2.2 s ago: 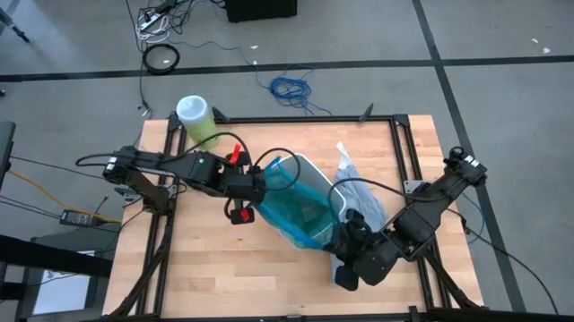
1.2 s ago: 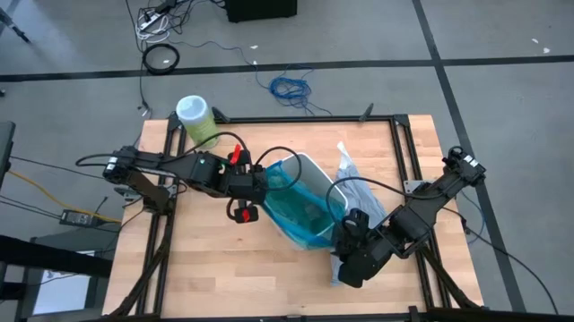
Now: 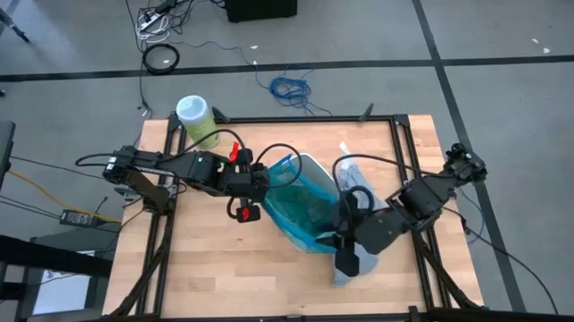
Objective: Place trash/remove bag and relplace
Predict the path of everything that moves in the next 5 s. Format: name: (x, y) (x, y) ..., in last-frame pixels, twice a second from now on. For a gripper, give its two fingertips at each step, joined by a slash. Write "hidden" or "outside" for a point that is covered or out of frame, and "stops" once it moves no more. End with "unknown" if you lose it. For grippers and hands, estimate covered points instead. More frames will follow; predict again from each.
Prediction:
teal bin liner: (300, 206) (299, 205) (299, 205) (299, 206) (302, 207) (304, 207) (307, 208) (309, 209) stops
robot's right gripper: (317, 240)/(318, 231) (308, 246)/(309, 238) (309, 241)/(310, 232) (303, 243)/(303, 243) (300, 258)/(300, 258) (313, 254)/(313, 254) (317, 269)/(317, 262) (324, 261)/(323, 251) (335, 205)/(337, 195) (328, 204)/(330, 195) (326, 195)/(328, 187)

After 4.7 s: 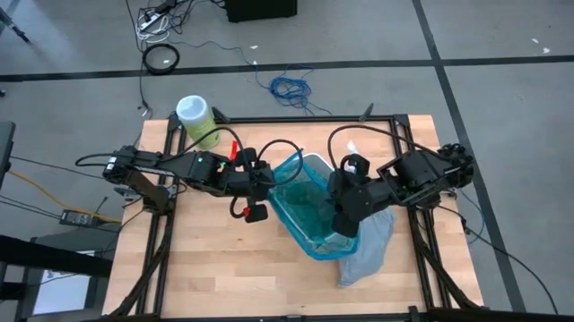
robot's right gripper: (327, 201)/(329, 193) (325, 194)/(327, 187) (330, 182)/(331, 179) (334, 192)/(334, 190) (331, 193)/(332, 182) (332, 191)/(334, 186) (342, 174)/(342, 174) (347, 183)/(347, 183) (355, 177)/(355, 177) (357, 184)/(357, 184) (364, 187)/(365, 186)

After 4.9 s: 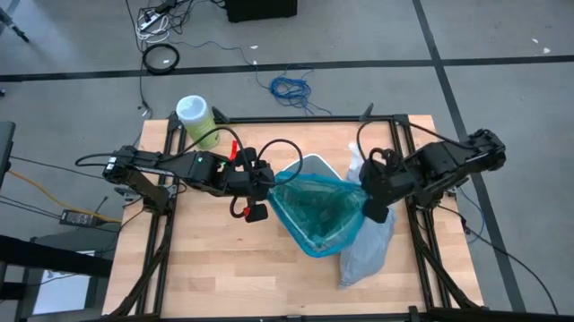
robot's right gripper: (363, 188)/(363, 187) (371, 185)/(373, 180) (361, 191)/(362, 189) (369, 220)/(369, 220) (368, 204)/(368, 204) (367, 208)/(367, 208) (366, 202)/(366, 202) (359, 200)/(359, 200) (356, 205)/(356, 205) (362, 200)/(362, 200) (328, 177)/(328, 177)

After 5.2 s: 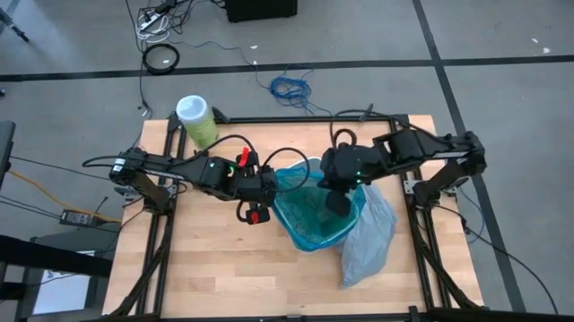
robot's right gripper: (320, 186)/(320, 186) (319, 181)/(319, 181) (315, 161)/(315, 161) (317, 149)/(317, 149) (318, 154)/(318, 154) (318, 165)/(318, 165) (320, 169)/(320, 169) (326, 181)/(326, 181) (334, 164)/(334, 164) (338, 166)/(338, 166) (303, 239)/(303, 239)

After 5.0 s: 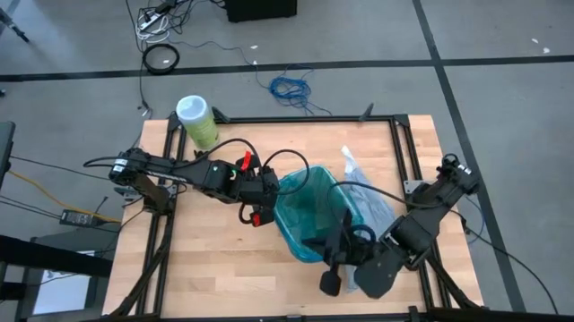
teal bin liner: (317, 213) (317, 213) (317, 213) (317, 212) (317, 209) (317, 207) (315, 200) (313, 196) stops
white trash bin: (317, 213) (317, 213) (317, 213) (317, 212) (317, 209) (317, 207) (315, 200) (313, 197) stops
robot's left gripper: (269, 189)/(269, 189) (269, 189)/(269, 189) (270, 189)/(270, 190) (271, 190)/(271, 190) (272, 191)/(272, 192) (273, 196)/(273, 196) (275, 194)/(275, 194) (265, 186)/(265, 186) (261, 179)/(261, 179) (263, 193)/(264, 194) (259, 192)/(263, 205)
robot's right gripper: (303, 239)/(303, 239) (315, 252)/(315, 252) (319, 260)/(319, 260) (322, 258)/(322, 258) (320, 259)/(320, 259) (320, 252)/(320, 252) (322, 246)/(322, 246) stops

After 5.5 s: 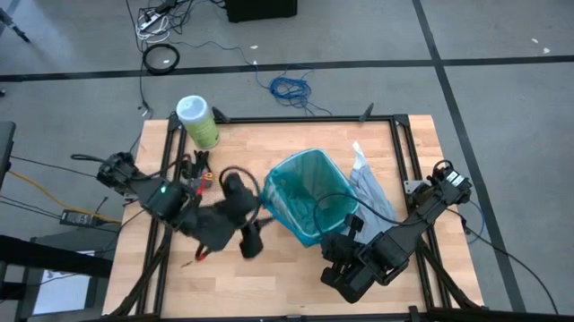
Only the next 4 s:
teal bin liner: (309, 195) (308, 193) (306, 192) (304, 191) (303, 190) (300, 185) stops
white trash bin: (310, 197) (309, 195) (307, 194) (305, 193) (304, 192) (300, 187) stops
robot's left gripper: (268, 198)/(274, 213) (286, 229)/(286, 230) (285, 223)/(285, 223) (285, 230)/(285, 230) (293, 241)/(293, 241) (287, 244)/(287, 244) (277, 214)/(277, 215) (274, 212)/(275, 212) (276, 218)/(276, 218)
robot's right gripper: (323, 242)/(323, 242) (323, 241)/(323, 241) (322, 241)/(322, 241) (325, 276)/(325, 276) (313, 240)/(313, 240) (313, 233)/(313, 233) (310, 230)/(310, 230) (308, 235)/(308, 235) (310, 245)/(310, 245)

